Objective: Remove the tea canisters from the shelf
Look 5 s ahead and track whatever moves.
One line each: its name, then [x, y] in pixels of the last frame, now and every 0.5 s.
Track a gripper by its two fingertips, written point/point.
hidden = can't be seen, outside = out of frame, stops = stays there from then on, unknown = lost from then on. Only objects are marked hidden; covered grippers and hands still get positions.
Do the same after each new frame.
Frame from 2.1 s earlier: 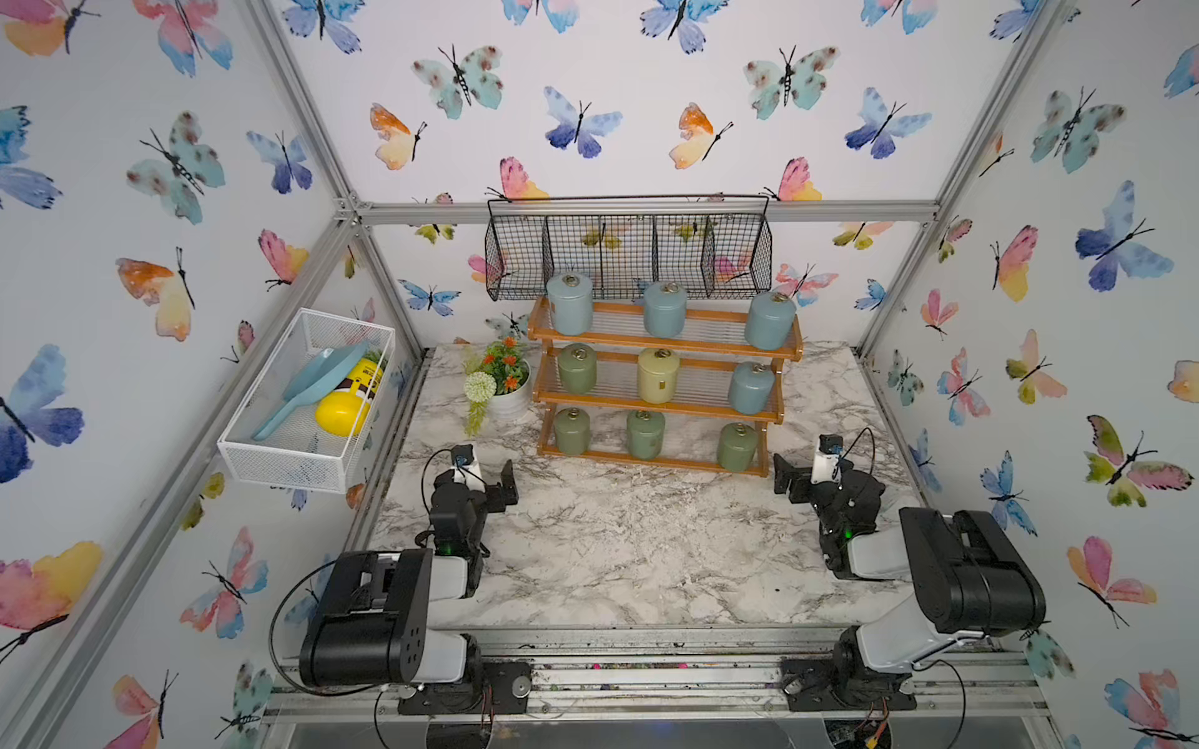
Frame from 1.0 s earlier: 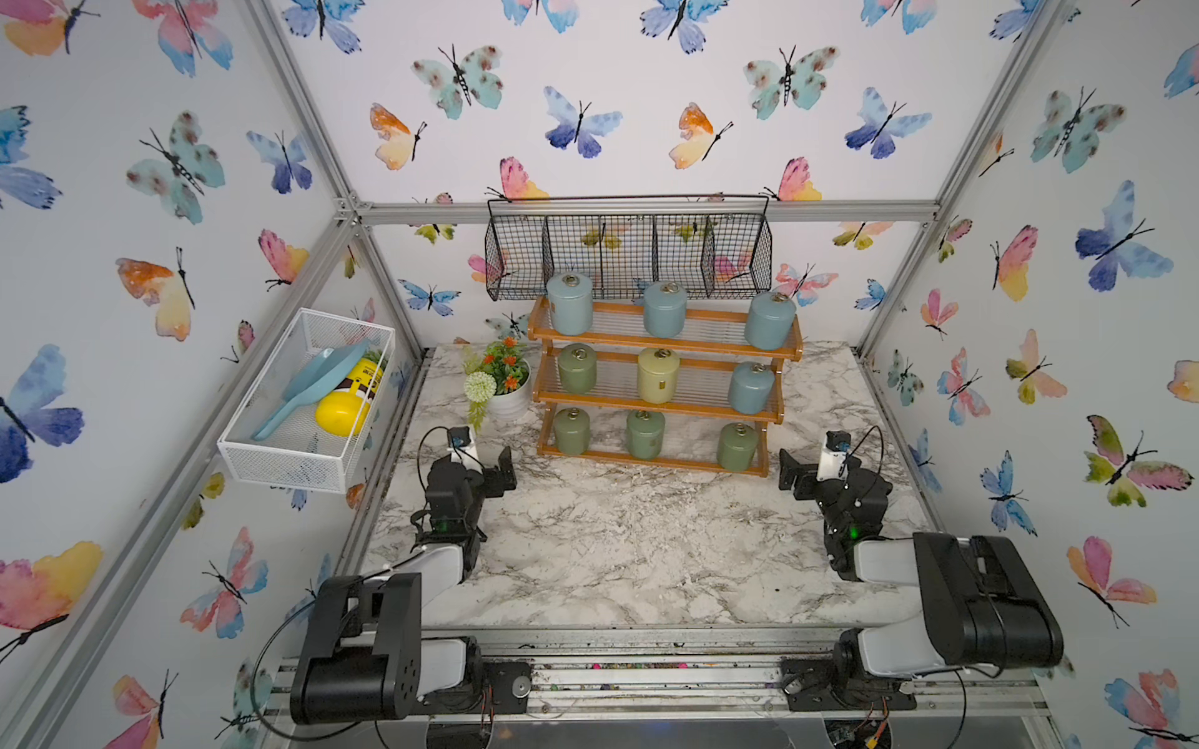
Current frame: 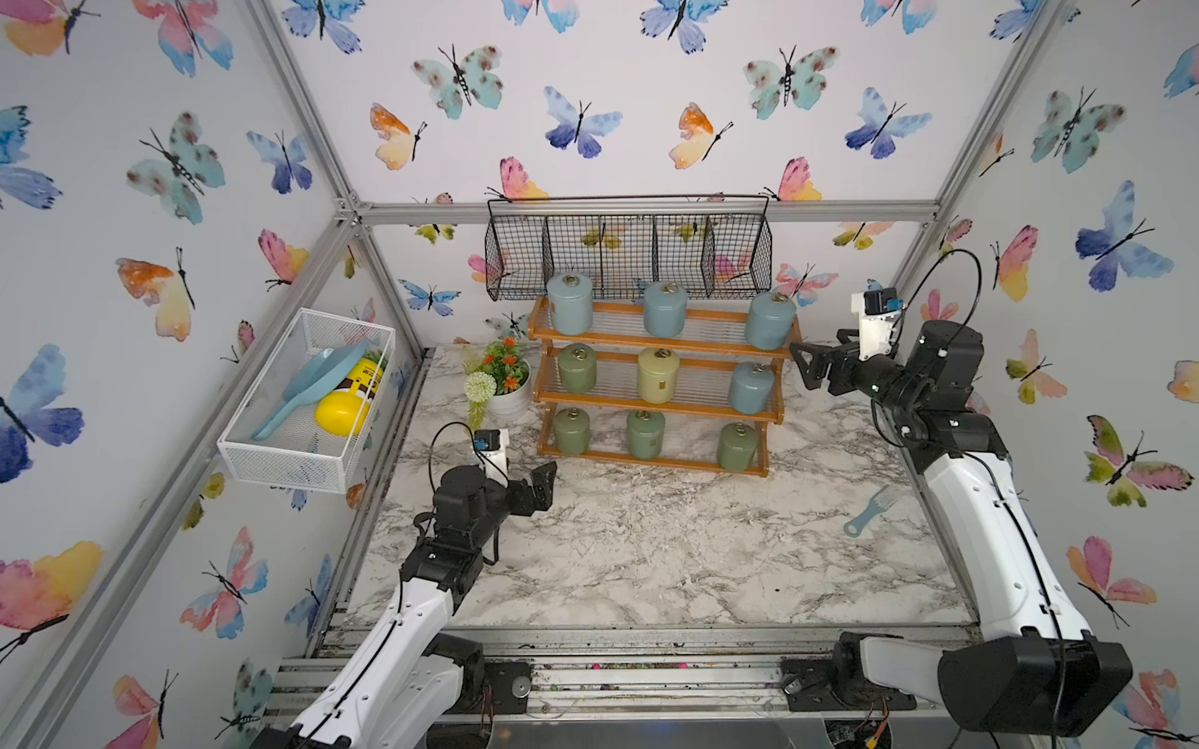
blue tea canister: [770, 320] [770, 320] [770, 320] [768, 320] [770, 320] [757, 332] [730, 357] [691, 421] [665, 492] [651, 540] [647, 559]
robot's left gripper: [510, 462]/[556, 465] [533, 471]/[578, 478] [544, 475]/[588, 483] [550, 477]/[594, 485] [549, 486]/[593, 494] [549, 482]/[593, 490] [547, 469]/[593, 479] [548, 458]/[594, 470] [542, 461]/[589, 473] stops
robot's right gripper: [795, 347]/[841, 333] [787, 318]/[830, 305] [759, 308]/[800, 296] [749, 311]/[790, 300] [748, 310]/[785, 301] [750, 311]/[783, 302] [725, 333]/[755, 318] [669, 425]/[690, 400] [639, 511]/[656, 478] [627, 560]/[645, 525] [619, 576]/[638, 541]

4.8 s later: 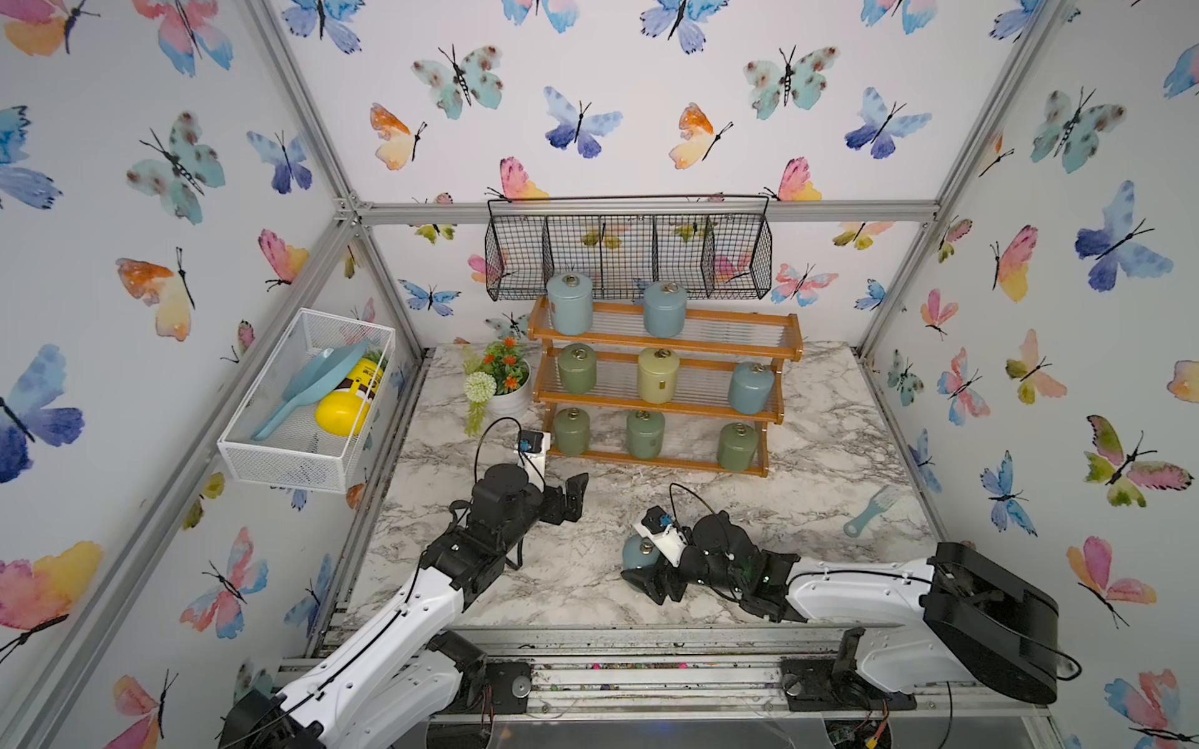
blue tea canister: [646, 554] [648, 565] [650, 567] [653, 572] stops
robot's left gripper: [540, 466]/[587, 477] [540, 466]/[588, 477] [540, 470]/[587, 481] [537, 470]/[585, 480] [537, 469]/[584, 480] [520, 401]/[570, 411] [504, 320]/[556, 330] [532, 297]/[575, 309] [532, 300]/[575, 313] [534, 295]/[577, 307] [538, 291]/[580, 302]
robot's right gripper: [621, 573]/[639, 538] [624, 580]/[643, 546] [625, 581]/[645, 548] [624, 583]/[650, 543] [627, 576]/[654, 535] [616, 541]/[648, 499] [612, 526]/[647, 486] [613, 527]/[649, 488] [606, 530]/[641, 491] stops

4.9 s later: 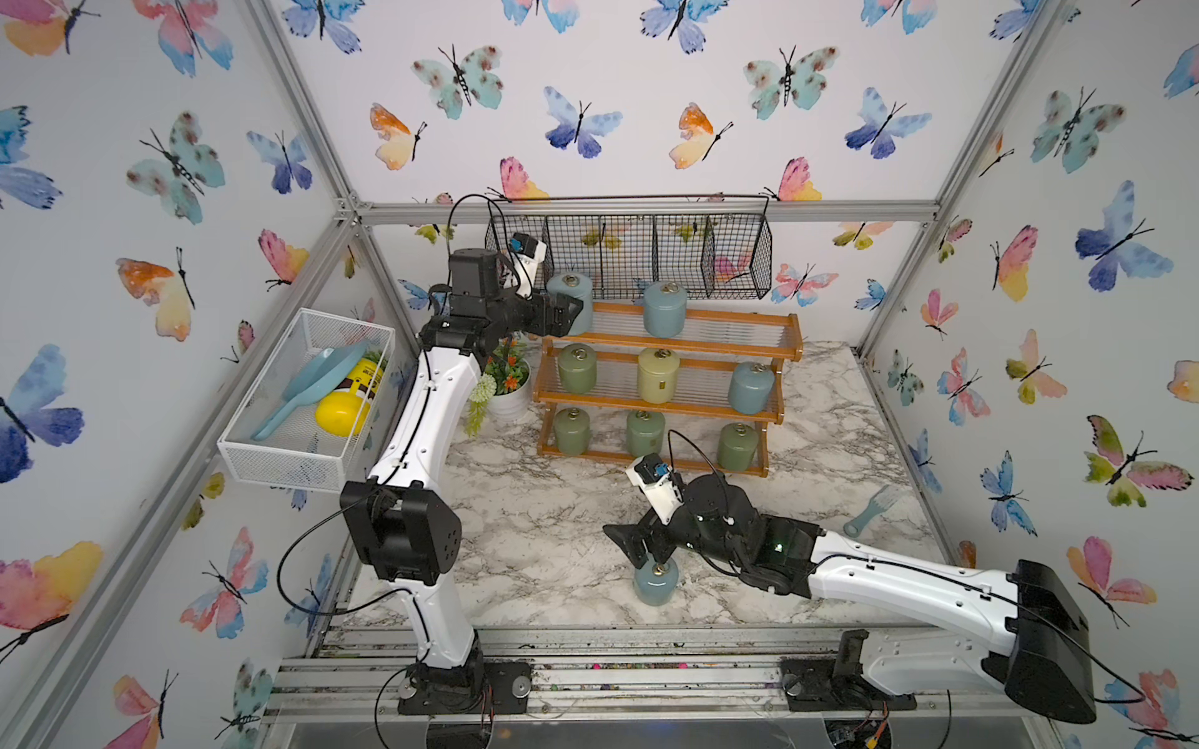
blue tea canister: [570, 301] [571, 301] [573, 300] [573, 300] [578, 339] [585, 421] [593, 509] [595, 546] [592, 557] [592, 563] [591, 568]
robot's left gripper: [537, 292]/[579, 303] [551, 290]/[592, 301] [559, 287]/[599, 298] [562, 285]/[597, 294] [566, 309]/[602, 322] [575, 411]/[612, 430] [581, 498]/[617, 518] [581, 539]/[617, 558] [578, 545]/[614, 562] stops
robot's right gripper: [603, 530]/[638, 490] [604, 529]/[638, 490] [609, 532]/[644, 493] [614, 533]/[649, 496] [625, 531]/[662, 494] [652, 512]/[695, 481] [674, 495]/[722, 468] [677, 494]/[726, 467] stops

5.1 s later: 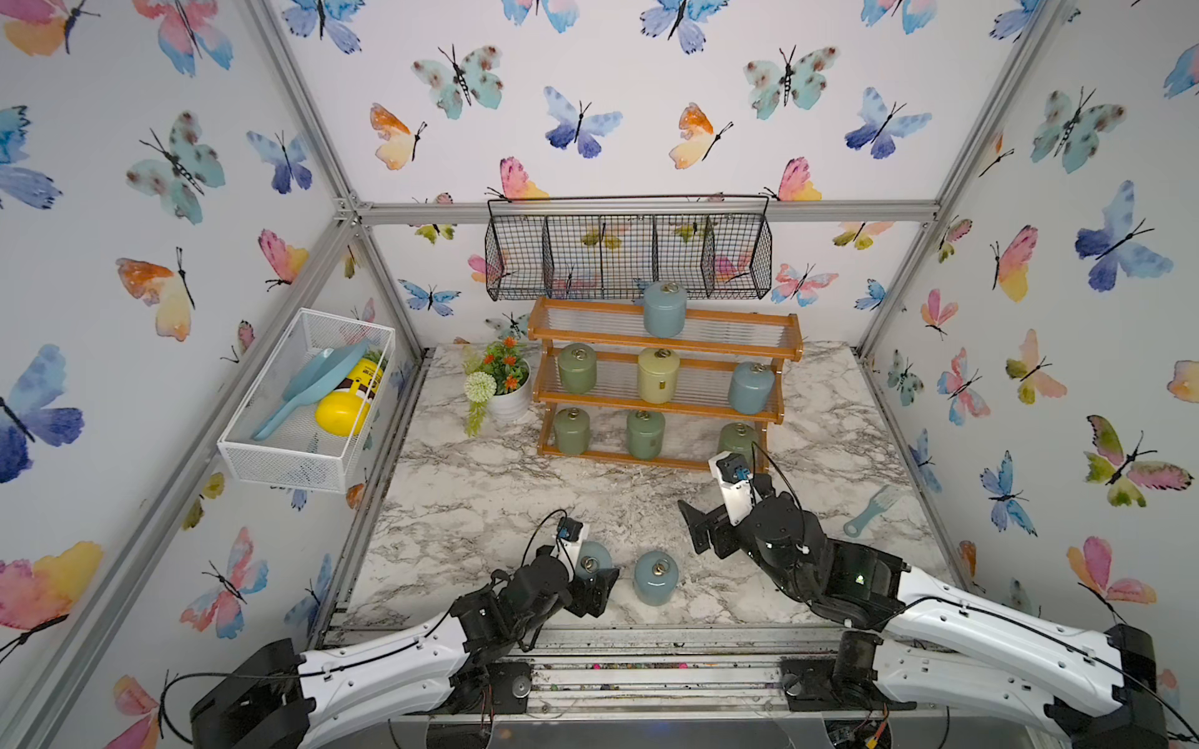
robot's left gripper: [576, 552]/[617, 572] [579, 556]/[618, 575] [577, 559]/[621, 579] [580, 522]/[628, 544] [550, 478]/[599, 492] [570, 468]/[615, 487] stops
robot's right gripper: [680, 503]/[728, 476] [680, 502]/[728, 476] [680, 501]/[729, 476] [682, 479]/[732, 453] [685, 374]/[730, 347] [676, 310]/[712, 281] [663, 302]/[694, 274] [658, 306]/[688, 278] [651, 308]/[678, 282] [646, 305]/[671, 280] [645, 303]/[666, 281]

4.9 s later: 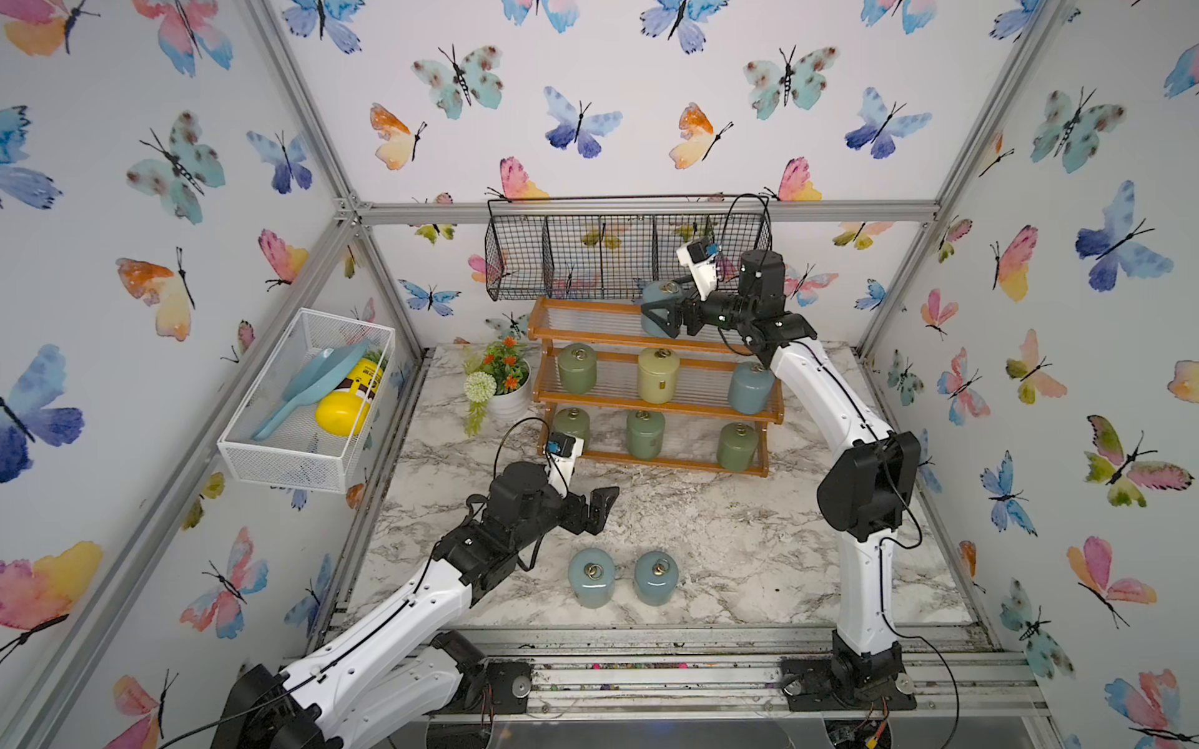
blue tea canister: [663, 309] [667, 312] [682, 327] [705, 395] [723, 476] [724, 530] [719, 557] [718, 560] [716, 563] stops
robot's right gripper: [645, 304]/[667, 281] [647, 304]/[667, 283] [663, 318]/[684, 294] [685, 392]/[707, 367] [704, 477]/[726, 455] [697, 535]/[719, 516] [694, 557]/[719, 539] stops

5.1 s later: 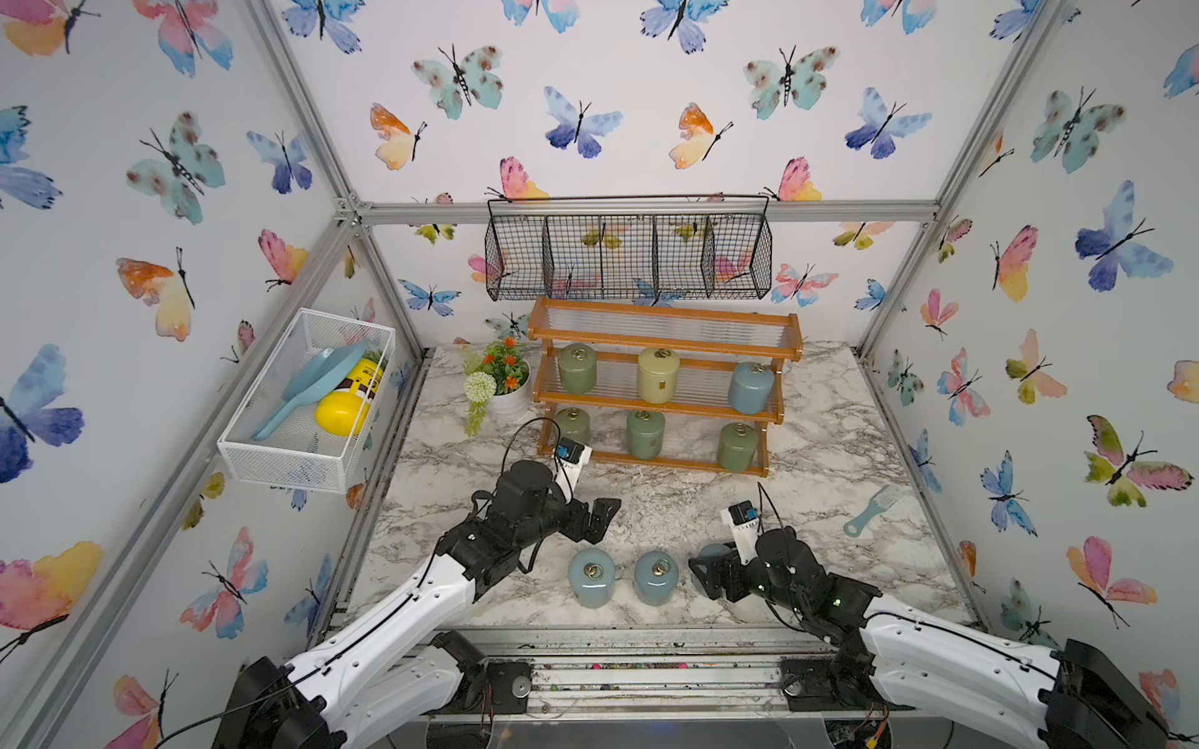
robot's left gripper: [577, 481]/[619, 503] [577, 481]/[619, 503] [580, 480]/[621, 502] [571, 459]/[614, 479] [590, 449]/[630, 470] [615, 414]/[653, 435] [630, 382]/[669, 401] [634, 367]/[674, 384] [642, 355]/[682, 373] stops
robot's right gripper: [690, 560]/[722, 545] [689, 562]/[721, 548] [687, 547]/[724, 531] [701, 509]/[745, 495] [713, 498]/[761, 486] [707, 491]/[754, 479] [708, 484]/[754, 472] stops

